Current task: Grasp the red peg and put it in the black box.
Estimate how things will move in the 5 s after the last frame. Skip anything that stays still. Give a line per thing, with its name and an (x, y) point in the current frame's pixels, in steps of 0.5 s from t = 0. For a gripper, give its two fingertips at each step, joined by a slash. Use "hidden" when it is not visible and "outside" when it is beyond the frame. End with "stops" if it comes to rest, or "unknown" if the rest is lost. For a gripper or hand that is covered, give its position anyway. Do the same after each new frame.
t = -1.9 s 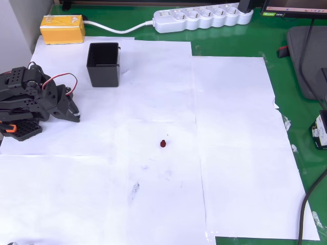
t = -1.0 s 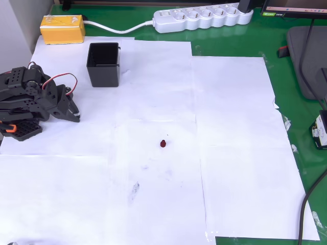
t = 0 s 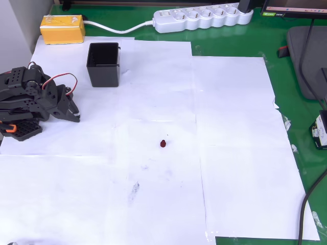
black robot gripper: (79, 121)/(80, 117) (79, 121)/(80, 117) (79, 121)/(80, 117) (83, 119)/(84, 116) (104, 119)/(104, 115) (117, 124)/(117, 120) (127, 132)/(128, 125) (137, 139)/(139, 131) (138, 146)/(141, 124) (140, 151)/(144, 121) (146, 152)/(150, 123)

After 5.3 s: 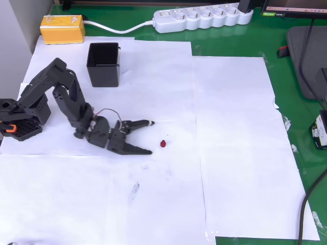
red peg: (163, 144) (163, 144) (163, 144) (163, 144) (163, 144) (163, 144) (163, 144) (163, 144) (162, 140) (155, 127) (143, 107)
black robot gripper: (152, 153)/(154, 123) (161, 154)/(163, 124) (164, 150)/(165, 120) (165, 148)/(165, 118) (166, 148)/(166, 120) (166, 148)/(167, 129) (166, 148)/(168, 138) (166, 148)/(167, 141) (163, 144)/(165, 137) (154, 131)/(157, 124) (141, 112)/(145, 105)

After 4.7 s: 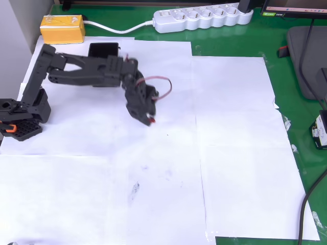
red peg: (152, 120) (136, 96) (119, 71) (103, 46) hidden hidden hidden hidden hidden hidden hidden
black robot gripper: (150, 126)/(154, 118) (133, 101)/(137, 93) (117, 77)/(121, 69) (100, 52)/(105, 44) (101, 53)/(108, 40) (102, 54)/(112, 35) (104, 57)/(112, 39) (107, 62)/(109, 56) (97, 89)/(98, 84) (86, 116)/(87, 112) (81, 122)/(82, 118)

